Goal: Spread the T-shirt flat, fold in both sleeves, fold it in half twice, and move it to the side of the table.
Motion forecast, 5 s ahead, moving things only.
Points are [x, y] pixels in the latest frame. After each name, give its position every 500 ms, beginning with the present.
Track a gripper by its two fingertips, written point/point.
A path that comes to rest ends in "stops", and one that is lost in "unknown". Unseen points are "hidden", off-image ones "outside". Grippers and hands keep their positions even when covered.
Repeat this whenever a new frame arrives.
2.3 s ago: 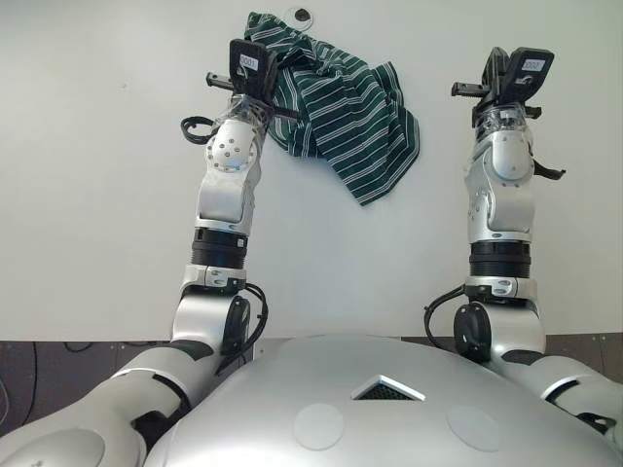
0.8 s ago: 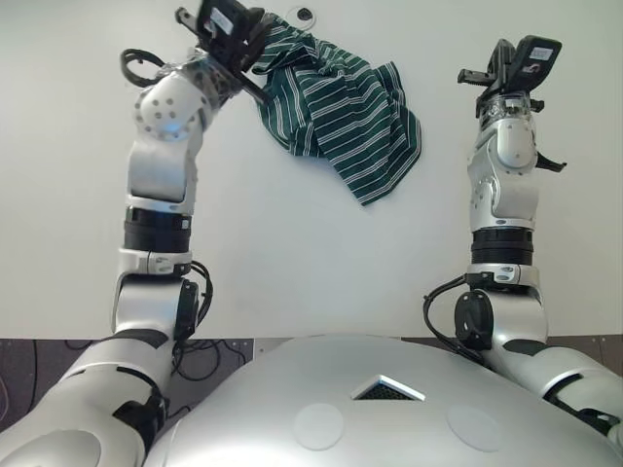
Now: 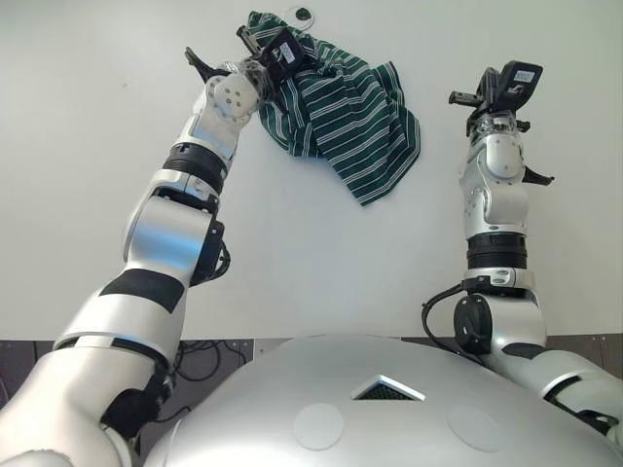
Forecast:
green striped T-shirt: [336, 105] [335, 103] [313, 131] [294, 167] [291, 173] [291, 173] [291, 172] [284, 124] [288, 86] [311, 76] [301, 87]
left gripper: [297, 47]/[309, 60] [291, 39]/[295, 45] [263, 163]/[266, 169] [249, 245]/[250, 252] [190, 191]/[206, 201] [170, 161]/[189, 171] [185, 154]/[188, 159] [173, 2]/[177, 8] outside outside outside
right gripper: [488, 68]/[493, 68] [485, 72]/[490, 72] [492, 79]/[497, 79] [495, 86]/[500, 86] [489, 89]/[494, 89] [484, 90]/[489, 90] [483, 86]/[488, 85] [469, 39]/[475, 39] [466, 15]/[473, 15] [461, 1]/[469, 0] [390, 38]/[401, 28]

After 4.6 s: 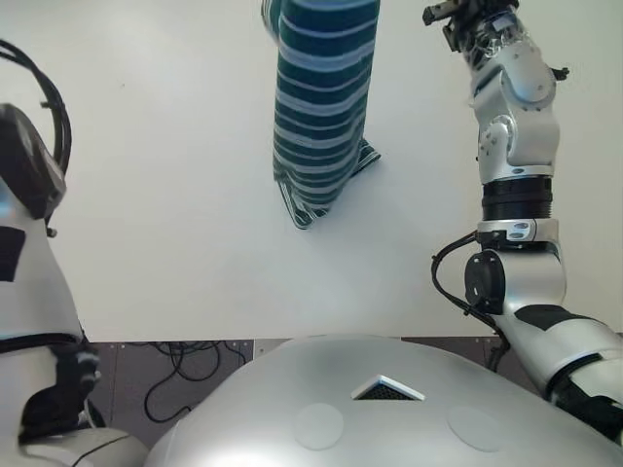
green striped T-shirt: [321, 83] [296, 88] [289, 68] [285, 51] [339, 47] [334, 47] [331, 47] [330, 45] [330, 41] [330, 38] [331, 25]
right gripper: [460, 1]/[468, 0] [372, 47]/[385, 35] [303, 82]/[313, 63] [261, 40]/[273, 19] [411, 0]/[417, 0] [414, 0]/[420, 0] [406, 0]/[413, 0] [402, 0]/[409, 0] outside outside outside

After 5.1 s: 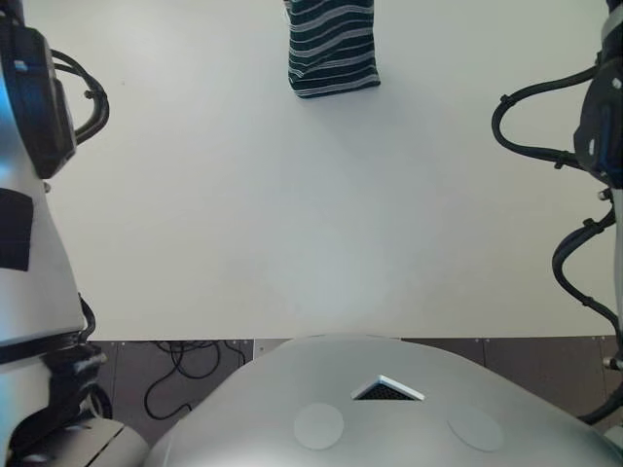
green striped T-shirt: [331, 21] [319, 12] [305, 30] [307, 85] [320, 166] [327, 197] [327, 197] [316, 198] [322, 196] stops
left gripper: outside outside outside outside [217, 226]/[222, 242] [258, 217]/[259, 222] [267, 225]/[268, 230] [226, 208]/[227, 213] [222, 110]/[224, 115] [227, 75]/[229, 80] [236, 82]/[238, 87]
right gripper: outside outside outside outside [397, 266]/[405, 241] [406, 154]/[408, 150] [383, 158]/[384, 153] [406, 175]/[407, 170] [411, 120]/[412, 115] [404, 103]/[405, 99] [388, 113]/[390, 109]

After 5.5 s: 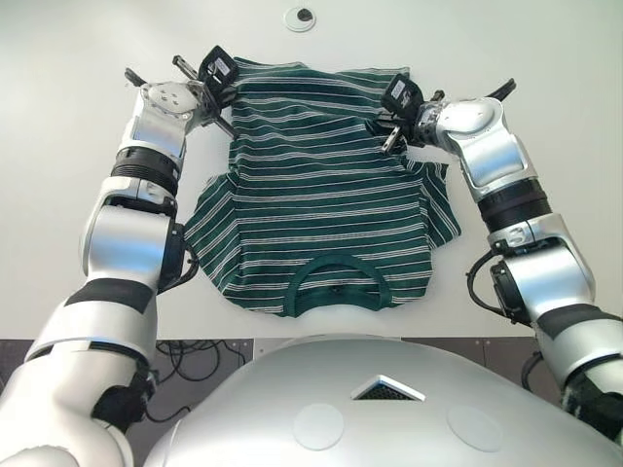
green striped T-shirt: [325, 191] [326, 185] [326, 183] [326, 186] [329, 187] [333, 187] [332, 186] [332, 186] [337, 184] stops
left gripper: [245, 89]/[247, 93] [248, 80]/[250, 85] [213, 63]/[215, 68] [179, 198]/[182, 202] [188, 212]/[190, 216] [195, 221]/[200, 228] [195, 219]/[203, 226] [197, 221]/[200, 226] [259, 217]/[261, 222] [283, 214]/[286, 220] [263, 185]/[270, 194]
right gripper: [373, 124]/[375, 119] [396, 86]/[398, 81] [413, 85]/[416, 81] [452, 240]/[453, 236] [452, 237]/[453, 231] [464, 229]/[469, 223] [463, 229]/[472, 221] [468, 220]/[470, 215] [465, 208]/[468, 202] [464, 209]/[471, 201] [467, 216]/[473, 210]

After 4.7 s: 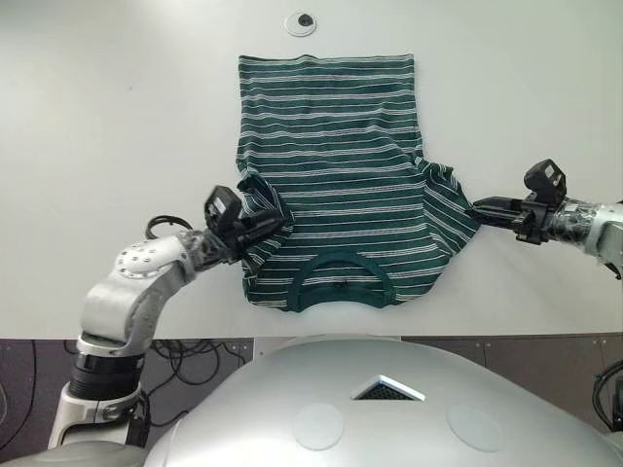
green striped T-shirt: [339, 184] [339, 184] [331, 181] [331, 181] [331, 181] [331, 182] [340, 206] [344, 185] [346, 150] [344, 143] [337, 153]
left gripper: [282, 213]/[286, 220] [250, 166]/[259, 176] [250, 183]/[255, 192] [225, 201]/[236, 215] [239, 254]/[242, 277] [261, 257]/[262, 277] [253, 284]/[253, 293] [258, 215]/[259, 221] [268, 121]/[271, 126] [271, 89]/[273, 95] [268, 99]/[270, 105]
right gripper: [464, 213]/[473, 203] [469, 218]/[472, 214] [402, 219]/[403, 214] [414, 216]/[423, 192] [438, 275]/[437, 243] [423, 277]/[423, 258] [419, 304]/[419, 296] [422, 236]/[424, 230] [427, 142]/[430, 136] [421, 133]/[423, 126] [407, 178]/[408, 172]

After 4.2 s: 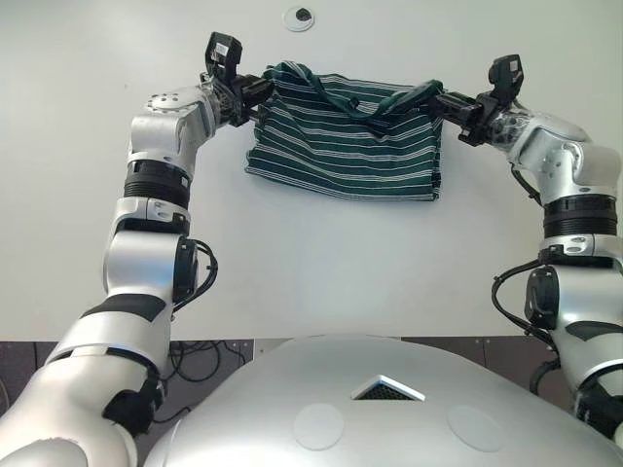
green striped T-shirt: [348, 136] [341, 147] [335, 157] [330, 162] [328, 162] [333, 170] [340, 179] [341, 175] [335, 153] [330, 139] [324, 132]
left gripper: [273, 83]/[275, 89] [270, 93]/[272, 99] [267, 103]/[268, 109] [261, 140]/[263, 150] [253, 196]/[257, 213] [262, 218]/[266, 232] [277, 231]/[278, 240] [277, 205]/[278, 211] [271, 134]/[273, 140] [278, 96]/[282, 102] [278, 80]/[284, 85]
right gripper: [429, 105]/[432, 98] [415, 151]/[417, 144] [402, 197]/[402, 191] [408, 225]/[409, 212] [428, 242]/[430, 217] [421, 253]/[422, 233] [406, 263]/[406, 252] [399, 226]/[400, 220] [393, 144]/[396, 134] [375, 114]/[381, 102] [360, 101]/[366, 93]

